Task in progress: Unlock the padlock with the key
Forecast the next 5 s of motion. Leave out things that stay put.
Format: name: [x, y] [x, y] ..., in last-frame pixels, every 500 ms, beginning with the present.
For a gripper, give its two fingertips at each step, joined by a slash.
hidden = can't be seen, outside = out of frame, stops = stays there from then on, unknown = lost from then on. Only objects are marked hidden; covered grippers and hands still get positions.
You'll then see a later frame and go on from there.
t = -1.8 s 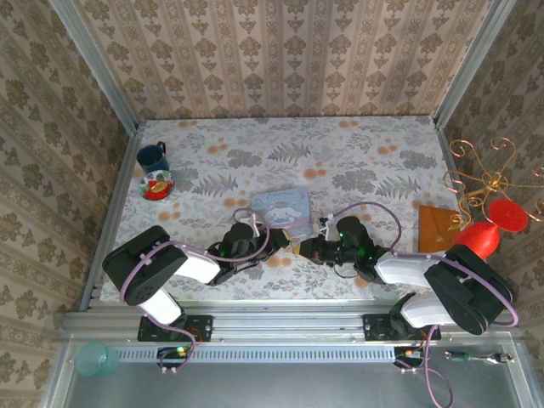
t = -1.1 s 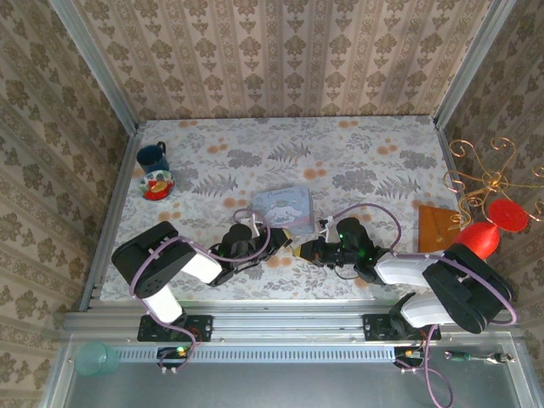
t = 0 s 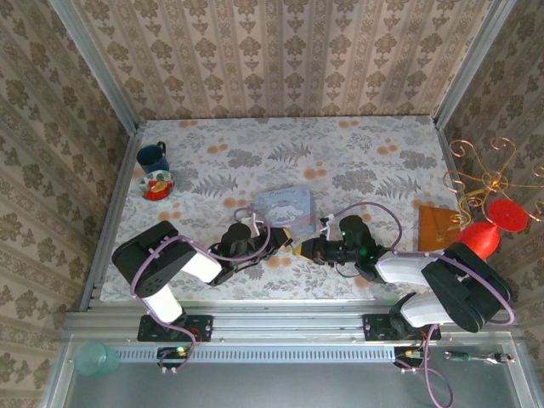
small metal key: [293, 247] [295, 246] [296, 254] [297, 259] [297, 259] [297, 259] [297, 259] hidden hidden hidden hidden
robot's left gripper: [290, 236]/[291, 235] [291, 234]/[292, 232] [292, 234]/[293, 233] [289, 236]/[290, 234] [290, 220]/[292, 219] [278, 231]/[289, 230] [295, 239]/[308, 247] [295, 254]/[303, 262] [293, 258]/[299, 263] [297, 259]/[297, 260] [292, 236]/[292, 236]
robot's right gripper: [297, 251]/[297, 251] [298, 248]/[299, 248] [301, 245]/[301, 246] [306, 244]/[309, 246] [312, 255]/[319, 258] [320, 249]/[332, 253] [327, 248]/[339, 251] [332, 248]/[344, 252] [332, 248]/[345, 252] [333, 249]/[346, 253] [324, 250]/[334, 254]

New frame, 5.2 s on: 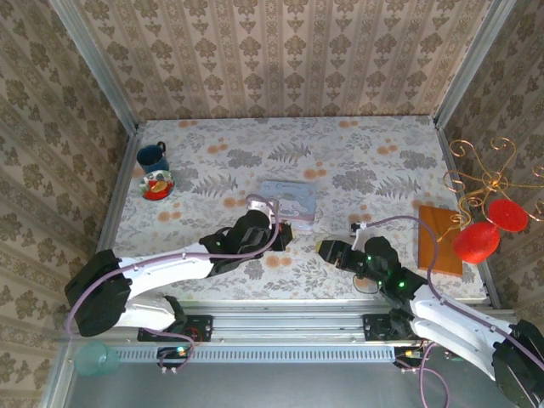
robot's left gripper: [291, 230]/[291, 230] [304, 221]/[304, 221] [312, 223]/[312, 223] [312, 224]/[312, 224] [315, 223]/[315, 223] [313, 223]/[314, 222] [305, 222]/[309, 220] [307, 223]/[308, 223] [311, 224]/[312, 224] [312, 223]/[313, 223] [272, 218]/[285, 216]
robot's right gripper: [317, 245]/[325, 247] [318, 232]/[322, 233] [315, 234]/[318, 234] [312, 231]/[314, 231] [313, 230]/[314, 230] [314, 229]/[315, 229] [312, 234]/[312, 234] [310, 235]/[311, 235] [310, 233]/[312, 233] [313, 233]/[313, 233] [316, 238]/[316, 238]

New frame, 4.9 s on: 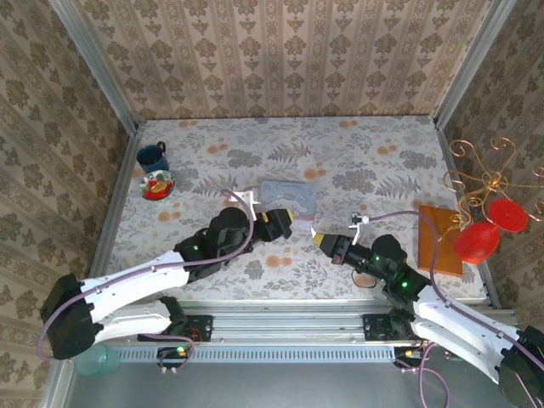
small metal key: [313, 232] [313, 235] [314, 239] [314, 242] [314, 243] [312, 246] [310, 248] [312, 244] [303, 239] [303, 236] [304, 234]
robot's left gripper: [279, 215]/[291, 213] [271, 237]/[286, 238] [279, 236]/[292, 237] [284, 224]/[294, 225] [286, 223]/[294, 224] [289, 227]/[294, 227] [295, 231]/[298, 230] [294, 231]/[295, 230] [292, 225]/[293, 225] stops
robot's right gripper: [316, 236]/[316, 236] [318, 243]/[318, 243] [318, 243]/[318, 243] [317, 244]/[318, 244] [317, 245]/[318, 245] [315, 249]/[315, 249] [312, 251]/[312, 251] [315, 248]/[315, 248] [306, 243]/[306, 243] [306, 239]/[307, 239] [307, 236]/[308, 237]

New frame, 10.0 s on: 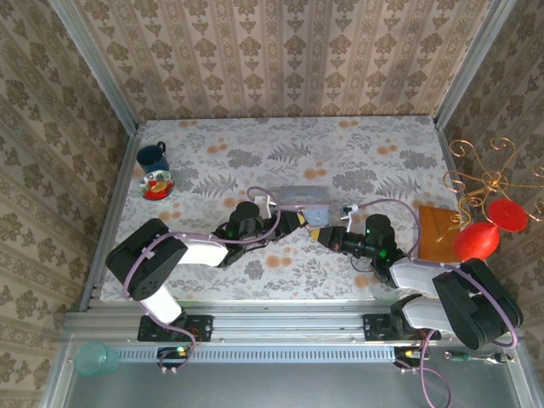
robot's right gripper: [312, 234]/[312, 234] [314, 234]/[314, 234] [315, 233]/[315, 234] [317, 232]/[317, 232] [317, 231]/[318, 232] [318, 231]/[318, 232] [318, 231]/[318, 231] [320, 228]/[320, 229] [317, 226]/[317, 227] [316, 229]/[316, 229] [320, 226]/[321, 226]

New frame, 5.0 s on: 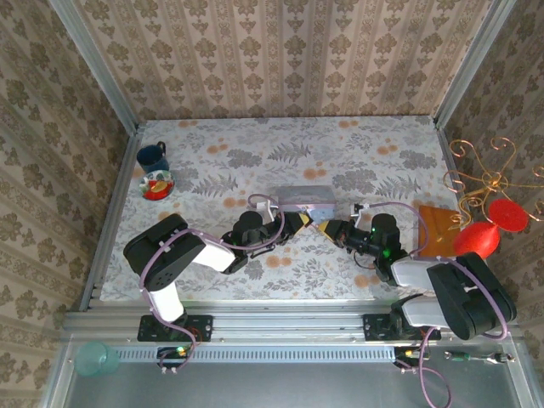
light blue tin box: [307, 206] [312, 208] [313, 209] [313, 209] [313, 209] [313, 209] [313, 208] [313, 208] [314, 207] [314, 211] [305, 217]
small black padlock: [310, 220] [314, 222] [316, 224] [316, 224] [316, 223] [315, 223] [315, 223] [316, 224] [316, 223] [311, 238] [296, 240]
robot's left gripper: [307, 220]/[308, 219] [312, 222]/[313, 222] [313, 223]/[313, 222] [313, 223]/[313, 222] [313, 222]/[313, 222] [312, 222]/[313, 221] [312, 223]/[313, 223] [313, 224]/[314, 224] [313, 224]/[314, 223] [308, 236]/[310, 235] [292, 239]/[293, 238]
robot's right gripper: [320, 226]/[321, 226] [318, 225]/[319, 226] [324, 226]/[324, 226] [324, 230]/[328, 234] [323, 231]/[326, 236] [321, 234]/[322, 235] [320, 232]/[320, 233] [322, 231]/[322, 231] [321, 230]/[321, 230] [323, 232]/[330, 236] [300, 258]/[310, 251]

